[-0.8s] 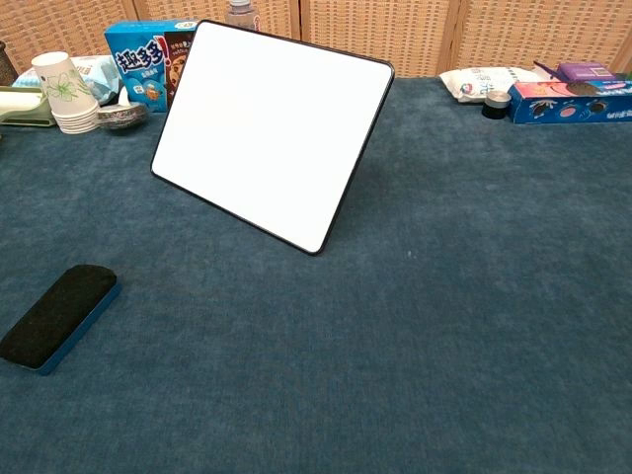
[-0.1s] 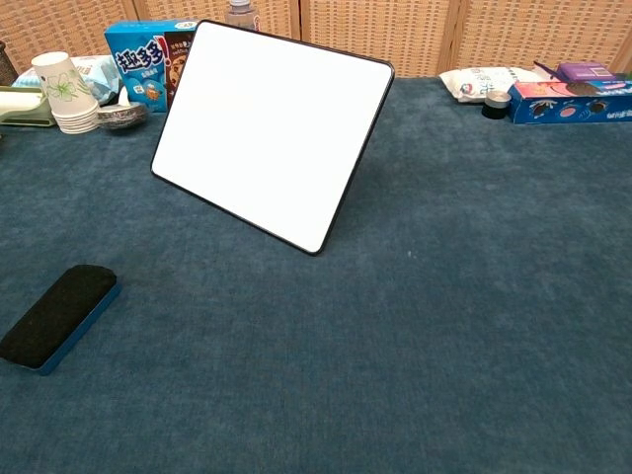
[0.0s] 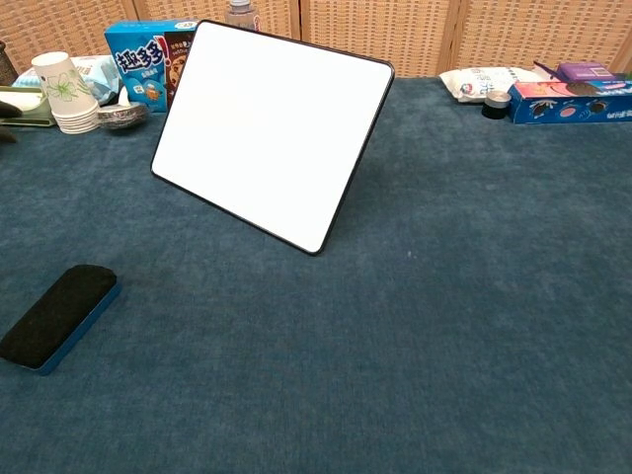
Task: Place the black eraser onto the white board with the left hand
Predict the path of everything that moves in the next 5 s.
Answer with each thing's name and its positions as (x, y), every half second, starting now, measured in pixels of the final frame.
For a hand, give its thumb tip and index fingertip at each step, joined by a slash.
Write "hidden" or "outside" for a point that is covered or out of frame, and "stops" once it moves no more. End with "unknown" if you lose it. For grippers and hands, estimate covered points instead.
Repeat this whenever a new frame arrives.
black and blue eraser: (60, 318) (60, 318) (60, 318) (60, 318) (57, 310) (86, 217) (168, 126) (214, 97) (227, 94) (235, 99) (237, 100)
left robot hand: (0, 202)/(17, 139) (0, 276)/(69, 233) (0, 320)/(100, 301) (7, 347)/(116, 335) (12, 348)/(98, 325) (51, 250)/(111, 231) (149, 159)/(195, 122) (206, 129)/(241, 90) (222, 125)/(253, 87) (225, 126)/(285, 47) (181, 118)/(239, 10)

